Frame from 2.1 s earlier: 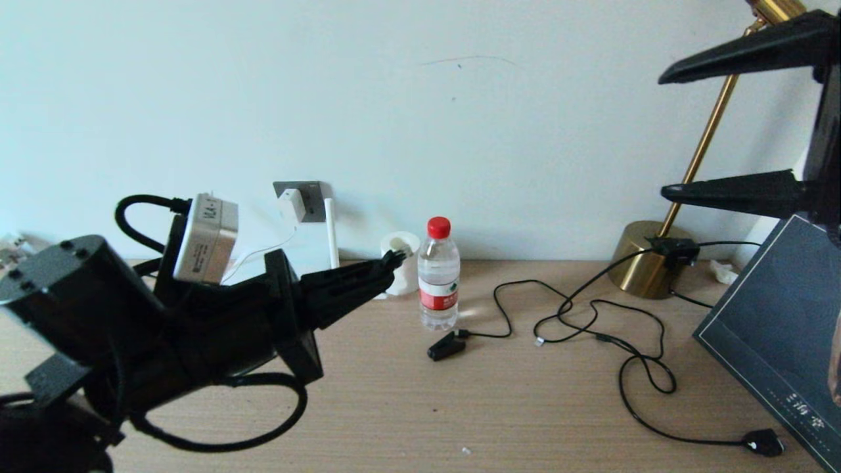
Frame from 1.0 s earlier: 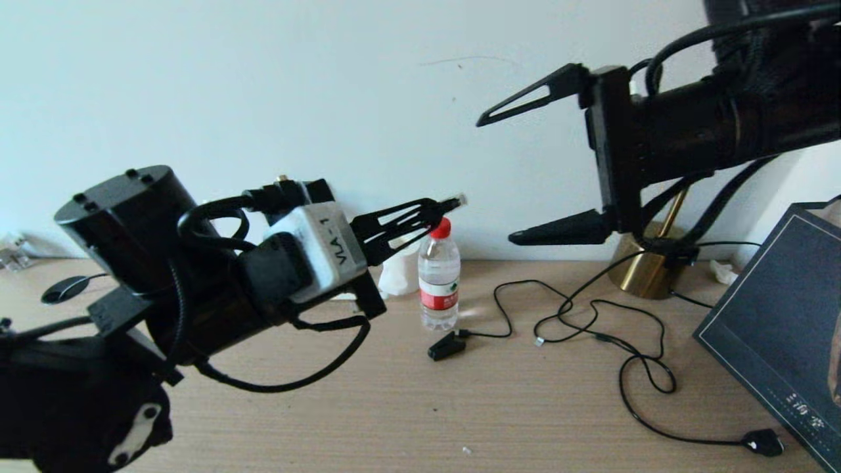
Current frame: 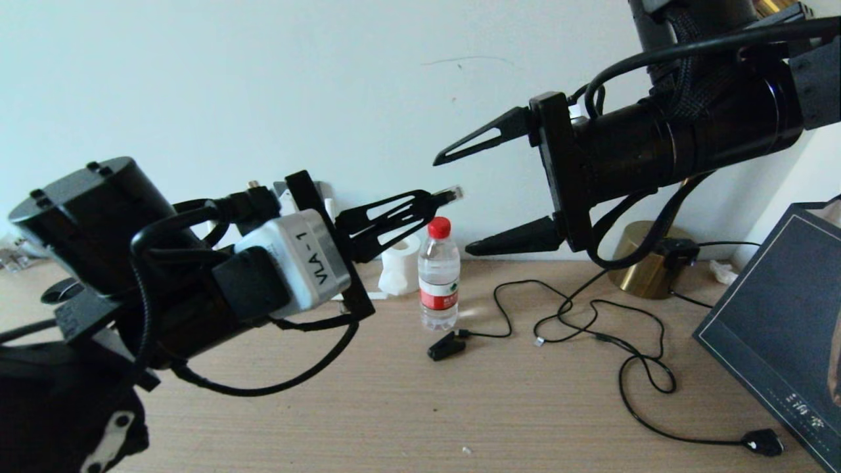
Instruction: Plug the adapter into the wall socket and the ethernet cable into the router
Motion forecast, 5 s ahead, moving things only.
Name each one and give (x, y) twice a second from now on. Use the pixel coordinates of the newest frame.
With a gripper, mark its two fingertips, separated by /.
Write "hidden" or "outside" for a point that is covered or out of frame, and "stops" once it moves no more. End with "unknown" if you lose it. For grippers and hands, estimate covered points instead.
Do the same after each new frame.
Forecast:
black ethernet cable plug: (445, 197) (444, 209) (442, 212) (443, 221) (458, 200) (469, 187) (479, 180) (487, 174) (484, 178) stops
robot's left gripper: (430, 200)/(433, 207) (429, 209)/(432, 217) (429, 210)/(434, 221) (413, 172)/(443, 244) (416, 181)/(454, 284) (446, 115)/(489, 242) (445, 106)/(491, 239) (439, 105)/(487, 237) (437, 103)/(486, 234) (437, 105)/(486, 233) (438, 111)/(485, 233)
robot's right gripper: (437, 153)/(468, 241) (446, 197)/(449, 206) (441, 204)/(445, 212) (444, 210)/(447, 218) (465, 185)/(468, 193) (495, 153)/(497, 163) (500, 153)/(502, 162) (501, 156)/(503, 165) (498, 160)/(500, 169) stops

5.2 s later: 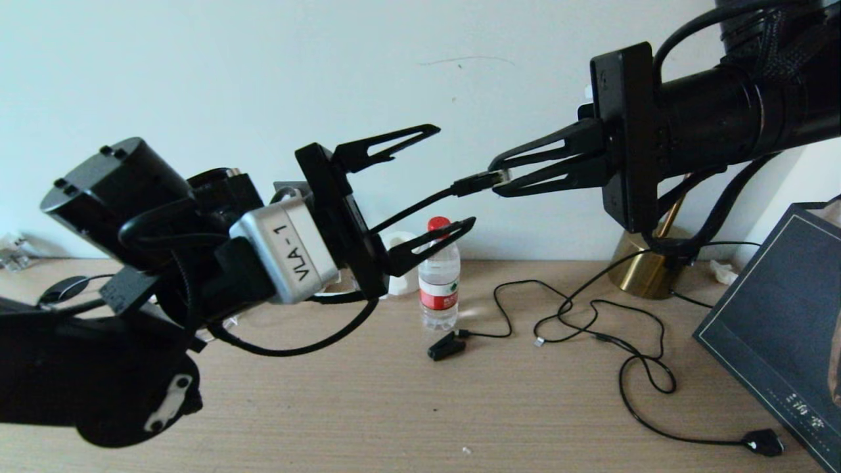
black ethernet cable plug: (480, 181) (484, 176) (474, 191) (426, 236) (358, 280) (335, 313) (300, 321) (279, 316) (286, 313) (276, 310) (266, 307)
robot's left gripper: (445, 135)/(478, 219) (464, 177)/(465, 182) (463, 178)/(465, 183) (392, 256)/(394, 259) (338, 310)/(340, 312) (327, 329)/(328, 329) (277, 320)/(279, 319) (272, 318)/(274, 317) (290, 314)/(292, 313) (270, 312)/(273, 311) (258, 311)/(260, 311)
robot's right gripper: (494, 164)/(496, 173) (491, 163)/(493, 172) (489, 162)/(494, 183) (542, 115)/(562, 201) outside outside outside outside outside outside outside

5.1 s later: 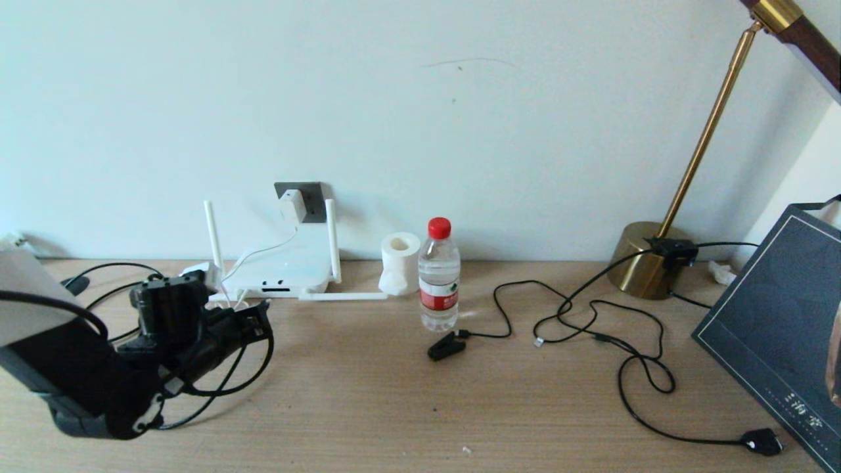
black ethernet cable plug: (264, 306) (271, 309) (277, 311) (278, 312) (277, 314) (278, 315) (279, 310) (280, 303) stops
robot's left gripper: (258, 311)/(260, 311) (265, 313)/(267, 312) (269, 316)/(271, 316) (269, 317)/(271, 316) (268, 320)/(269, 320) (269, 323)/(271, 323) (271, 317)/(273, 316) (272, 307)/(274, 307) (272, 308)/(274, 308) (273, 306)/(275, 306) (276, 302)/(278, 302)

